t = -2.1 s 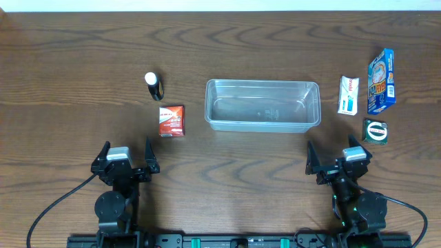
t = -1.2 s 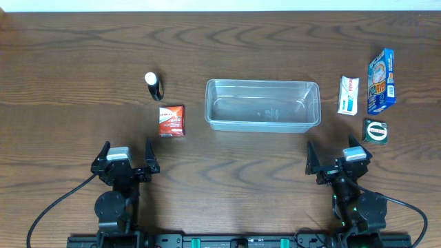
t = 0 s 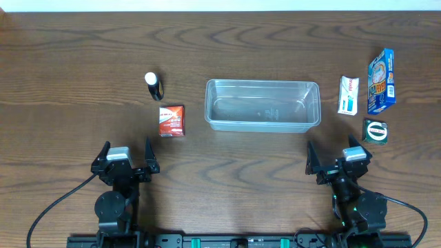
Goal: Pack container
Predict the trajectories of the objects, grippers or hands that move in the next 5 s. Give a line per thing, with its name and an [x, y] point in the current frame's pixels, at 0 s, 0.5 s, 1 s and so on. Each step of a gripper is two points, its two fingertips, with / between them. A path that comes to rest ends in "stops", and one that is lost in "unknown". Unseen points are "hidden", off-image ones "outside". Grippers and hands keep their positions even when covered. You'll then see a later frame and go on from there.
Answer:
robot's left gripper: [108, 142]/[147, 139] [108, 142]/[147, 139] [108, 142]/[147, 139] [108, 142]/[147, 139] [108, 142]/[147, 139] [108, 142]/[147, 139] [108, 142]/[147, 139] [108, 142]/[146, 139] [111, 131]/[152, 133] [104, 85]/[148, 89] [121, 58]/[158, 61]

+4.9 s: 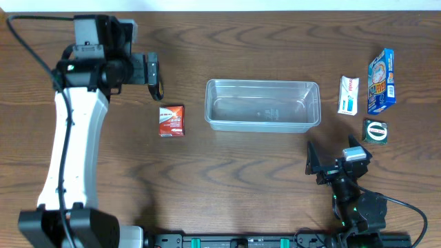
robot's left gripper: [119, 62]/[156, 65] [122, 52]/[158, 55] [125, 53]/[161, 54] [129, 70]/[162, 66] [138, 80]/[165, 77] [138, 75]/[162, 73] [139, 79]/[163, 77] [142, 78]/[159, 77] stops

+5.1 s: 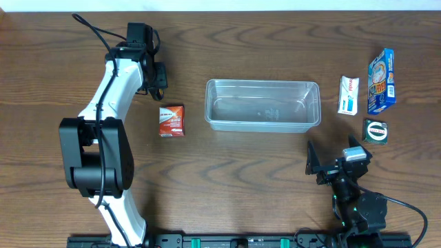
small dark bottle with white cap: [154, 86] [154, 86] [154, 86] [154, 86] [154, 86] [154, 86] [152, 80] [151, 60] hidden hidden [213, 96]
robot's left gripper: [142, 81]/[160, 80] [142, 82]/[162, 81] [143, 82]/[161, 81] [144, 82]/[160, 81] [146, 83]/[159, 82] [148, 82]/[157, 81] [143, 74]/[152, 73] [157, 55]/[167, 55] [200, 72]/[210, 73] [205, 89]/[214, 89] [210, 93]/[218, 93]

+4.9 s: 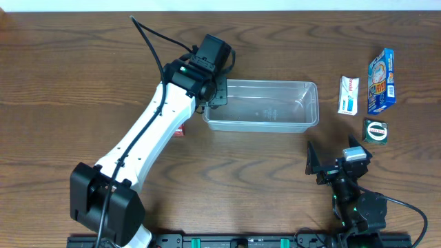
small dark bottle with white cap: [212, 96] [217, 99] [215, 101] [214, 102] [213, 105] [212, 104] [210, 103] stops
robot's left gripper: [207, 93]/[216, 93] [215, 96]/[224, 97] [212, 98]/[221, 99] [212, 98]/[220, 99] [212, 102]/[220, 103] [212, 102]/[220, 103] [209, 100]/[217, 101] [209, 100]/[217, 101] [209, 99]/[217, 100] [204, 101]/[222, 103] [204, 101]/[222, 102]

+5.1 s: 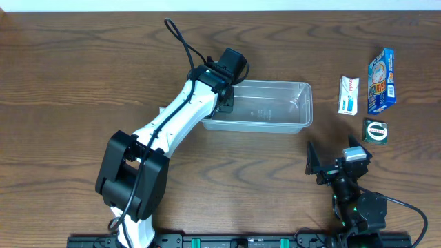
robot's left gripper: [204, 101]/[222, 102] [202, 96]/[220, 98] [192, 80]/[212, 80] [174, 87]/[174, 87] [183, 103]/[184, 103] [186, 112]/[187, 112] [191, 113]/[192, 113] [193, 116]/[194, 116] [194, 116]/[195, 116] [170, 111]/[191, 109] [159, 108]/[192, 106]

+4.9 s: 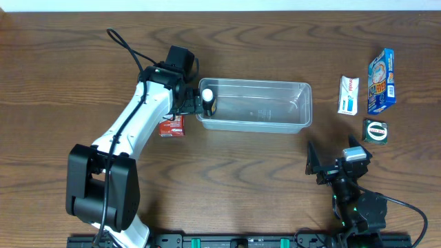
small red box: [172, 121] [172, 121] [172, 121] [172, 121] [172, 122] [177, 108] [184, 91] [201, 79] [239, 91] [243, 99] [240, 102]
robot's left gripper: [160, 108]/[192, 107] [155, 108]/[188, 107] [159, 117]/[189, 117] [157, 120]/[187, 120] [161, 122]/[182, 121] [161, 125]/[181, 124] [153, 92]/[176, 90] [190, 69]/[216, 70] [232, 82]/[256, 86] [233, 95]/[255, 97] [230, 97]/[251, 99]

